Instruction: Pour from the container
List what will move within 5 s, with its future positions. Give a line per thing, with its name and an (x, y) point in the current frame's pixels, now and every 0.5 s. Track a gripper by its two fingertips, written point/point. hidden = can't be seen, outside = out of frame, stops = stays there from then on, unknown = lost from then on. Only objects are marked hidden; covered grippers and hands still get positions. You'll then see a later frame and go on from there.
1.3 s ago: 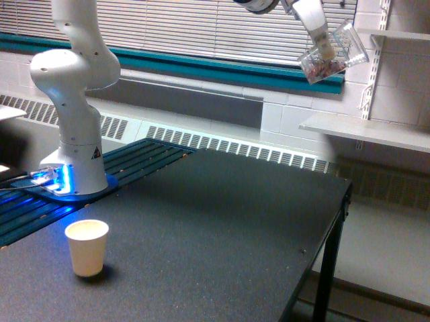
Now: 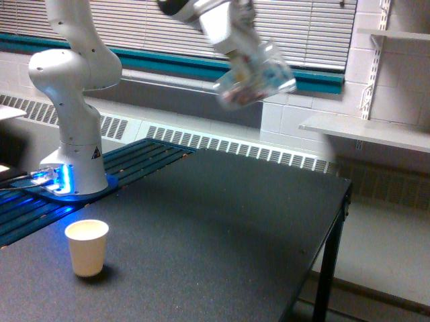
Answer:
clear plastic container: (255, 78) (196, 106) (149, 129) (99, 149) (67, 160) (56, 164) (57, 172) (58, 179) (54, 187) (57, 189) (59, 190)
pink wrapped candies: (241, 95) (180, 121) (132, 140) (82, 158) (51, 167) (38, 168) (40, 176) (42, 183) (39, 191) (46, 194) (56, 199)
gripper: (250, 88)/(252, 88) (190, 115)/(193, 116) (146, 134)/(149, 134) (98, 152)/(101, 153) (64, 163)/(67, 163) (52, 166)/(56, 167) (51, 170)/(55, 170) (56, 178)/(58, 179) (51, 185)/(54, 186) (53, 190)/(56, 190) (57, 189)/(60, 189)

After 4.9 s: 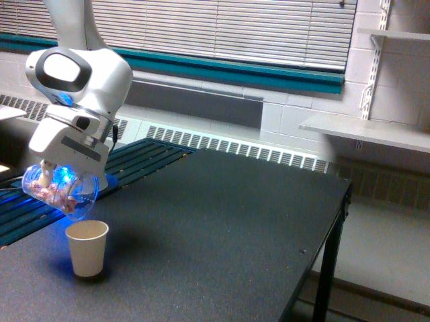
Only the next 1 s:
clear plastic container: (60, 190) (55, 189) (50, 188)
pink wrapped candies: (53, 196) (68, 214) (83, 232)
gripper: (58, 189)/(60, 190) (50, 188)/(52, 189) (48, 186)/(50, 187)

